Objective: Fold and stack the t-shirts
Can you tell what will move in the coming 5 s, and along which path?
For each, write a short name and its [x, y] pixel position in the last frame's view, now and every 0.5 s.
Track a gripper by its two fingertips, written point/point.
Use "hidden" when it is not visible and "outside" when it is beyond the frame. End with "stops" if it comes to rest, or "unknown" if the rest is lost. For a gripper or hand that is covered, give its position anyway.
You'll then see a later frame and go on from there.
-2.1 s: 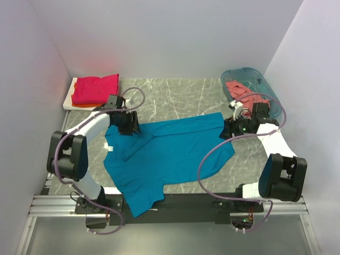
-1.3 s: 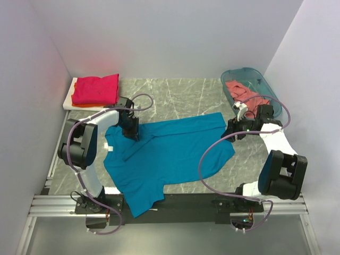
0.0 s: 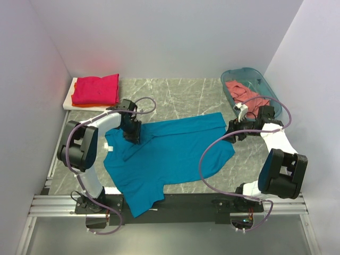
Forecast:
teal t-shirt: [162, 156] [162, 156] [162, 156] [162, 156] [162, 156] [162, 156] [162, 156] [162, 156] [161, 153] [160, 147] [158, 143]
robot's left gripper: [137, 143]/[140, 144] [140, 144]/[140, 144] [148, 153]/[159, 156] [136, 141]/[147, 143] [108, 127]/[118, 120] [109, 133]/[113, 128] [109, 131]/[113, 128] [106, 123]/[108, 122] [116, 131]/[116, 131] [113, 123]/[113, 123] [113, 120]/[115, 118]
robot's right gripper: [222, 138]/[228, 134] [222, 138]/[228, 134] [222, 138]/[229, 134] [222, 139]/[229, 135] [224, 136]/[232, 132] [216, 129]/[223, 125] [216, 128]/[224, 125] [212, 123]/[213, 122] [213, 123]/[213, 123] [211, 114]/[211, 114] [210, 106]/[210, 106]

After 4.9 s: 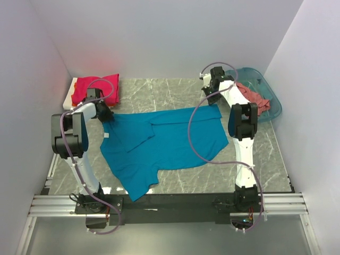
robot's left gripper: [113, 119]/[114, 119] [94, 97]/[108, 91] [112, 124]/[125, 123] [141, 173]/[152, 177] [134, 199]/[141, 206] [134, 198]/[140, 203] [132, 197]/[137, 201] [131, 199]/[134, 202] [133, 199]/[133, 199] [138, 194]/[138, 194] [132, 182]/[132, 182]
robot's right gripper: [210, 105]/[210, 105] [207, 95]/[213, 91] [194, 155]/[192, 142] [200, 153]/[198, 139] [206, 150]/[205, 137] [211, 146]/[210, 132] [212, 145]/[211, 132] [212, 145]/[212, 132] [212, 145]/[212, 132] [223, 151]/[224, 137] [230, 158]/[229, 145]

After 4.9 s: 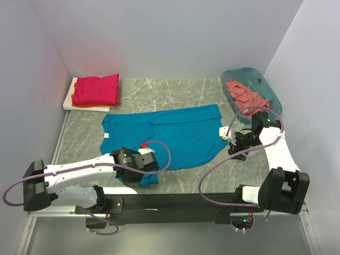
robot's left gripper: [133, 184]/[133, 184] [130, 167]/[130, 167] stops
robot's right gripper: [230, 158]/[229, 146] [227, 154]/[225, 143] [222, 148]/[221, 141] [221, 144]/[221, 144] [222, 138]/[222, 138] [209, 134]/[211, 130] [218, 127]/[220, 125] [217, 140]/[220, 137] [217, 141]/[218, 140] [218, 137]/[219, 135] [217, 141]/[219, 139]

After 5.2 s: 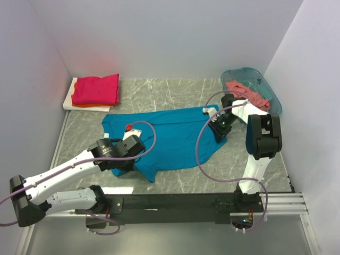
teal t-shirt: [160, 140] [160, 140] [160, 140] [161, 137] [161, 135] [161, 137] [161, 138] [161, 137] [161, 134] [161, 131] [161, 130]
robot's left gripper: [129, 166]/[129, 166] [129, 166]/[129, 166] [128, 165]/[128, 165] [125, 144]/[125, 144] [120, 141]/[120, 141] [130, 155]/[130, 155] [132, 157]/[132, 157] [129, 149]/[129, 149] [122, 132]/[122, 132] [119, 123]/[119, 123] [118, 119]/[118, 119]
robot's right gripper: [217, 142]/[219, 140] [218, 140]/[218, 140] [220, 137]/[220, 137] [224, 137]/[224, 137] [228, 135]/[228, 135] [231, 137]/[231, 137] [232, 138]/[232, 138] [226, 136]/[226, 136] [224, 130]/[224, 130] [223, 130]/[223, 130] [221, 124]/[221, 124]

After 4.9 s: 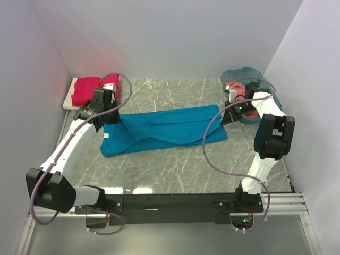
robot's right gripper: [221, 124]/[221, 124] [220, 125]/[220, 125] [221, 125]/[221, 125] [224, 126]/[224, 126] [226, 126]/[226, 126] [226, 126]/[226, 126] [226, 125]/[226, 125] [225, 123]/[225, 123] [218, 116]/[223, 116] [219, 125]/[223, 123] [218, 128]/[223, 126]

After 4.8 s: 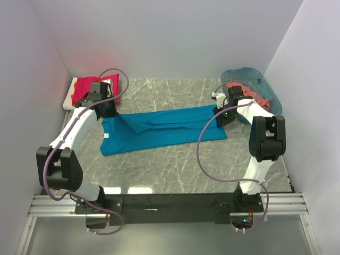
robot's right gripper: [218, 127]/[222, 125] [220, 126]/[224, 124] [221, 125]/[221, 125] [219, 119]/[219, 119] [218, 119]/[221, 118] [223, 133]/[226, 133] [222, 134]/[225, 133] [225, 133]/[225, 133] [224, 135]/[228, 134] [222, 134]/[224, 133] [224, 134]/[224, 134]

